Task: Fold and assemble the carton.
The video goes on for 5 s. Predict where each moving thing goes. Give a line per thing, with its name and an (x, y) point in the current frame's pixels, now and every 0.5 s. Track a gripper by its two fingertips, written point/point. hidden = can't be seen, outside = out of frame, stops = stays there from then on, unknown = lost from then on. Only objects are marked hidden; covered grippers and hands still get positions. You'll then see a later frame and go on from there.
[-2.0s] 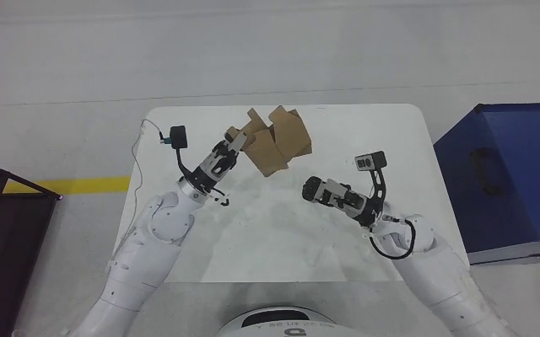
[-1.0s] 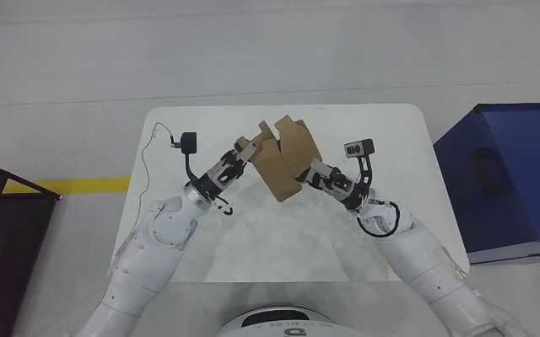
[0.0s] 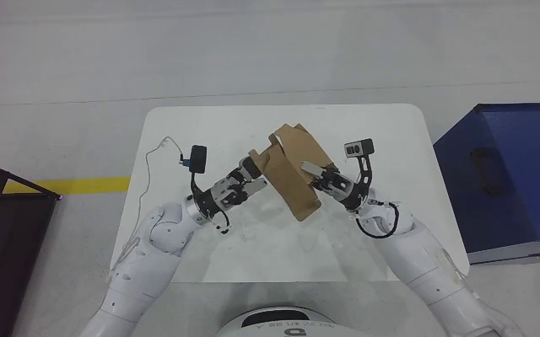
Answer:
brown cardboard carton: (295, 170) (294, 178) (293, 186) (293, 195) (290, 201) (287, 202) (285, 202) (287, 204) (283, 202) (279, 203) (279, 204)
robot's left gripper: (259, 161)/(266, 184) (259, 163)/(279, 199) (249, 158)/(270, 190) (222, 137)/(240, 160) (236, 134)/(259, 162) (237, 134)/(269, 167) (242, 138)/(275, 177) (247, 143)/(278, 186) (214, 124)/(251, 161) (221, 130)/(261, 182) (218, 131)/(257, 178)
robot's right gripper: (301, 163)/(300, 163) (292, 175)/(292, 175) (291, 182)/(291, 183) (307, 182)/(307, 183) (305, 188)/(305, 189) (295, 189)/(295, 189) (293, 189)/(292, 189) (292, 191)/(292, 191) (290, 189)/(290, 189) (283, 191)/(283, 191) (284, 193)/(284, 193)

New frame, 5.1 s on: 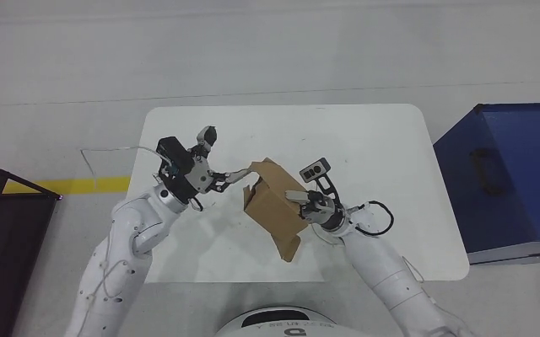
robot's left gripper: (212, 127)/(252, 172) (219, 132)/(255, 189) (219, 141)/(252, 194) (219, 145)/(246, 198) (223, 147)/(250, 200) (231, 149)/(252, 201) (229, 151)/(249, 200) (207, 132)/(233, 175) (207, 127)/(242, 168) (224, 133)/(263, 177) (233, 135)/(271, 181)

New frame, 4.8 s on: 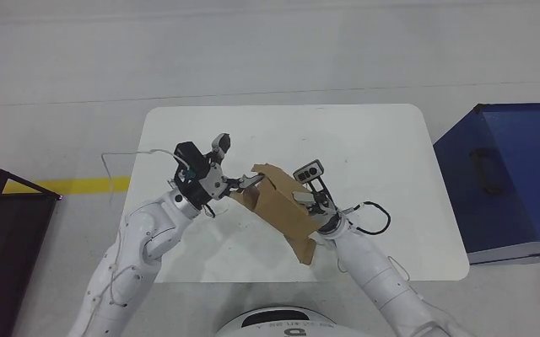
robot's left gripper: (227, 134)/(265, 179) (245, 135)/(281, 183) (250, 134)/(286, 184) (213, 120)/(254, 163) (238, 135)/(273, 186) (216, 132)/(254, 177) (213, 131)/(253, 167) (237, 137)/(269, 185) (227, 133)/(261, 180) (235, 132)/(265, 187) (219, 125)/(253, 175)

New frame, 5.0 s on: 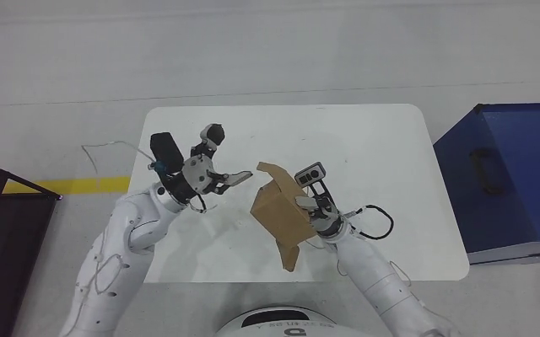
brown cardboard carton: (285, 211) (279, 215) (280, 216) (282, 214) (280, 215) (279, 216) (279, 216) (279, 216) (285, 207) (293, 196) (299, 191)
robot's left gripper: (219, 125)/(253, 175) (224, 93)/(265, 146) (247, 117)/(276, 180) (244, 132)/(270, 194) (250, 142)/(273, 207) (222, 122)/(254, 178) (222, 122)/(254, 178) (222, 122)/(254, 178) (213, 117)/(247, 170) (141, 88)/(192, 117) (141, 88)/(192, 118)
robot's right gripper: (295, 199)/(295, 199) (289, 204)/(288, 204) (289, 203)/(289, 203) (292, 201)/(292, 201) (290, 202)/(289, 203) (290, 203)/(289, 204) (290, 203)/(289, 204) (290, 203)/(289, 204) (280, 182)/(280, 182) (274, 180)/(274, 180) (284, 205)/(284, 205)

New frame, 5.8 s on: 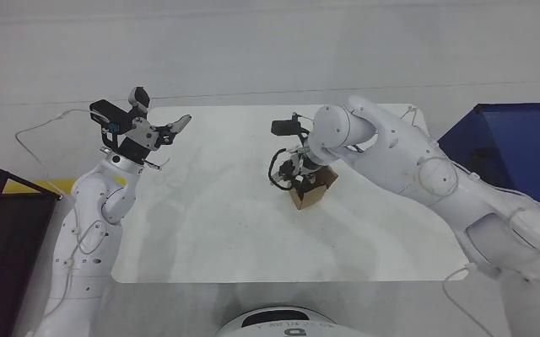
brown cardboard carton: (310, 183) (310, 181) (305, 179) (301, 177) (297, 174) (294, 175) (289, 177) (282, 178) stops
robot's left gripper: (141, 88)/(192, 118) (141, 88)/(192, 118) (141, 88)/(192, 118) (141, 88)/(192, 118) (141, 88)/(192, 118) (141, 88)/(192, 118) (141, 88)/(192, 118) (156, 94)/(203, 135) (179, 115)/(213, 158) (229, 133)/(249, 176) (248, 131)/(267, 172)
robot's right gripper: (267, 182)/(306, 175) (299, 176)/(330, 192) (318, 159)/(331, 188) (296, 142)/(314, 164) (310, 161)/(327, 188) (300, 175)/(316, 194) (295, 187)/(295, 188) (287, 177)/(304, 185) (290, 173)/(311, 188) (283, 180)/(306, 189) (275, 184)/(297, 189)

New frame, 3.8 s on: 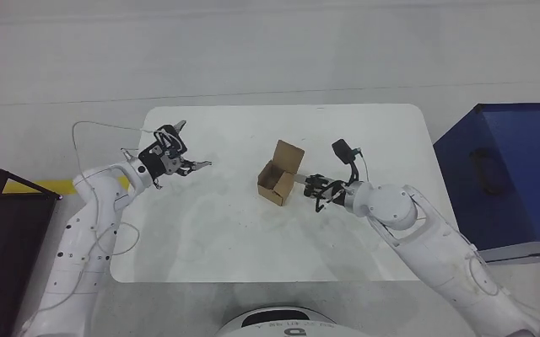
brown cardboard carton: (279, 176) (279, 176) (279, 176) (279, 178) (278, 181) (282, 183) (285, 186) (288, 188) (287, 191) (287, 190) (293, 175)
robot's left gripper: (182, 120)/(211, 164) (212, 130)/(235, 174) (245, 132)/(264, 174) (260, 139)/(275, 181) (274, 162)/(275, 165) (276, 156)/(279, 168) (275, 162)/(279, 180) (276, 159)/(282, 184) (277, 171)/(281, 190) (281, 177)/(281, 178) (288, 145)/(287, 172)
robot's right gripper: (292, 175)/(306, 185) (288, 176)/(312, 190) (277, 184)/(298, 189) (272, 186)/(296, 189) (281, 178)/(306, 182) (292, 174)/(315, 178) (296, 174)/(320, 178) (298, 176)/(322, 180) (297, 179)/(324, 183) (324, 169)/(345, 176) (330, 168)/(350, 177)

